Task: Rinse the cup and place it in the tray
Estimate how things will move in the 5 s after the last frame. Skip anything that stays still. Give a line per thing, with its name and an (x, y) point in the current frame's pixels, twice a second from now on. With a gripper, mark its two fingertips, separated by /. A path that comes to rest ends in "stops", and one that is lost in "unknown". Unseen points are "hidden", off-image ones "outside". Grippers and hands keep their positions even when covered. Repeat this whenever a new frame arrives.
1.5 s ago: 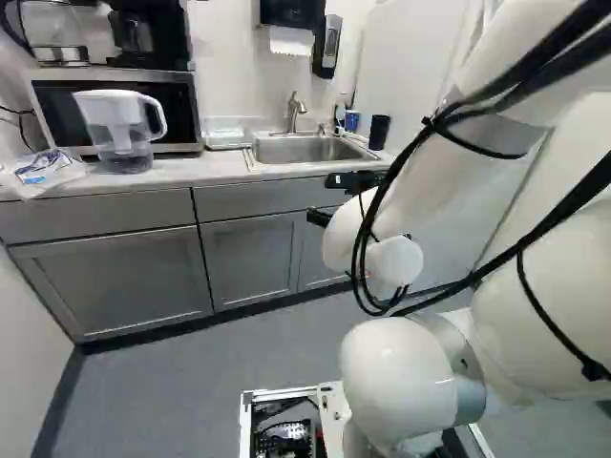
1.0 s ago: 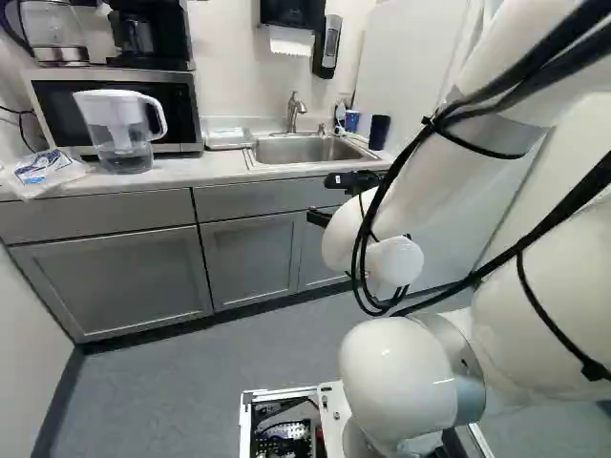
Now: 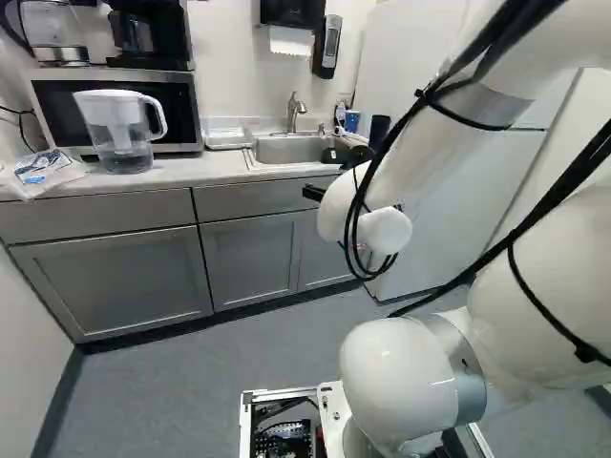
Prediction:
robot gripper: (306, 187)/(347, 185) (306, 177)/(346, 176) (305, 167)/(345, 166) (305, 158)/(345, 157) (305, 149)/(345, 148) (305, 140)/(345, 139) (305, 133)/(345, 132) (305, 125)/(345, 125) (305, 118)/(345, 118) (305, 111)/(345, 111) (305, 102)/(345, 102)

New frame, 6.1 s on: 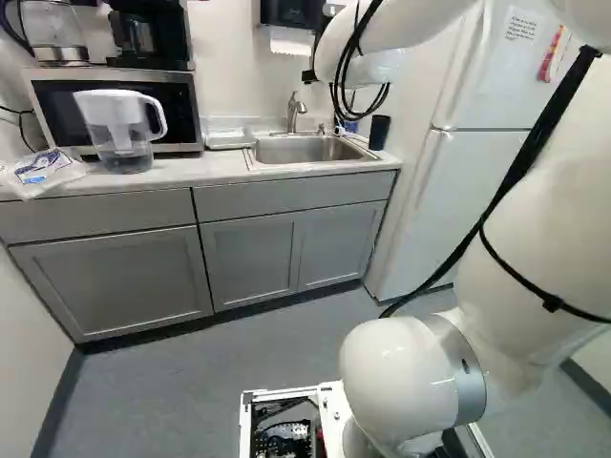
dark plastic cup: (379, 133) (379, 133) (380, 133) (383, 135) (387, 138) (392, 142) (395, 144) (398, 147) stops

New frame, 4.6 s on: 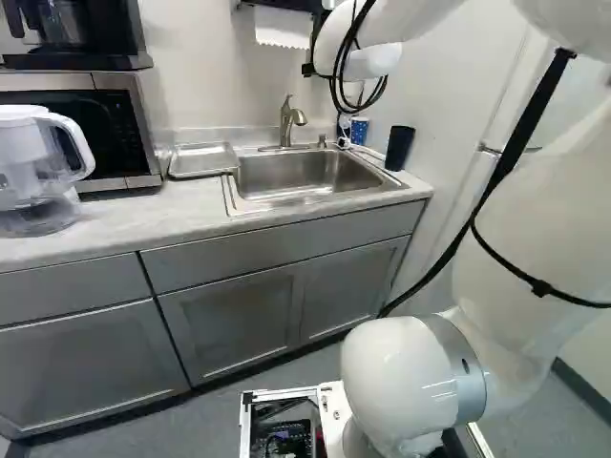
robot gripper: (305, 74)/(345, 75) (303, 78)/(342, 79) (299, 85)/(336, 86) (293, 91)/(328, 92) (287, 97)/(321, 98) (284, 100)/(317, 101) (285, 100)/(317, 101) (287, 100)/(312, 101) (289, 98)/(303, 99) (290, 96)/(296, 96) (288, 94)/(293, 94)

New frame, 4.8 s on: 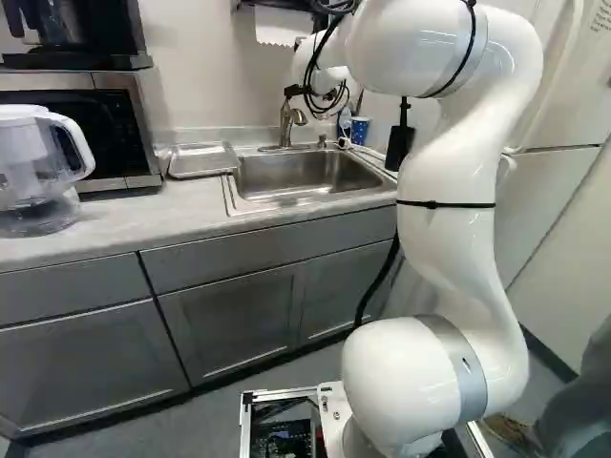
robot gripper: (289, 94)/(294, 94) (287, 93)/(292, 93) (286, 93)/(292, 93) (286, 94)/(297, 94) (285, 98)/(309, 99) (286, 107)/(320, 108) (290, 122)/(329, 123) (296, 139)/(340, 141) (298, 143)/(341, 144) (303, 144)/(346, 145) (312, 144)/(354, 146)

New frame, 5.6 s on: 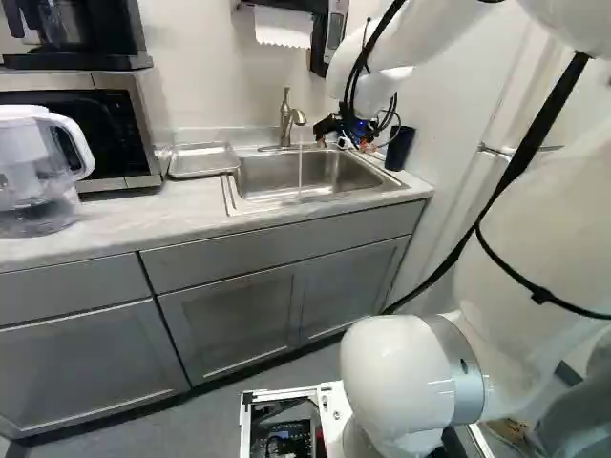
robot gripper: (322, 145)/(364, 148) (338, 143)/(378, 146) (353, 141)/(392, 145) (368, 139)/(405, 144) (377, 139)/(413, 145) (382, 138)/(416, 145) (384, 138)/(418, 144) (384, 138)/(419, 142) (384, 139)/(419, 142) (384, 141)/(419, 146) (384, 142)/(418, 148)

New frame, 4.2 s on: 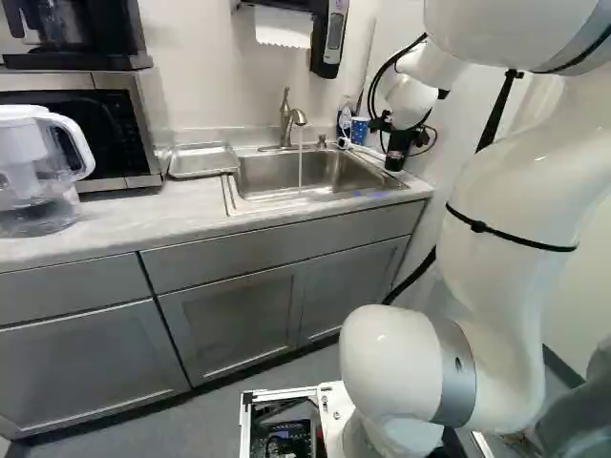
robot gripper: (384, 139)/(419, 143) (384, 142)/(418, 148) (384, 142)/(418, 149) (385, 142)/(417, 151) (386, 142)/(416, 153) (386, 142)/(416, 152) (388, 144)/(413, 151) (389, 145)/(411, 150) (389, 146)/(409, 150) (386, 146)/(406, 150) (382, 145)/(402, 149)

